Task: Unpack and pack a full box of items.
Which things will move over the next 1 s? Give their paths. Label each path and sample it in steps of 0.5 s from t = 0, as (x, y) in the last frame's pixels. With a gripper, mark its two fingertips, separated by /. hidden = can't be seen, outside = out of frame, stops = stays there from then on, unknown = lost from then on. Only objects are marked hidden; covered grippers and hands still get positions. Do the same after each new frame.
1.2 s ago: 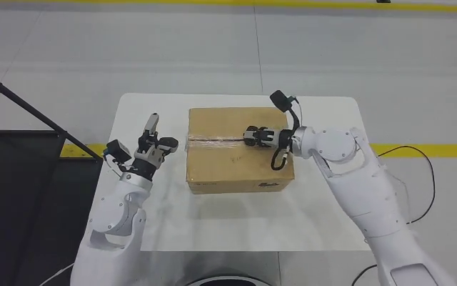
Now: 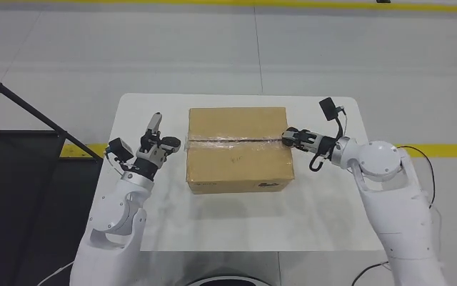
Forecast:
robot's right gripper: (281, 133)/(282, 133) (289, 135)/(289, 135) (293, 135)/(293, 135)

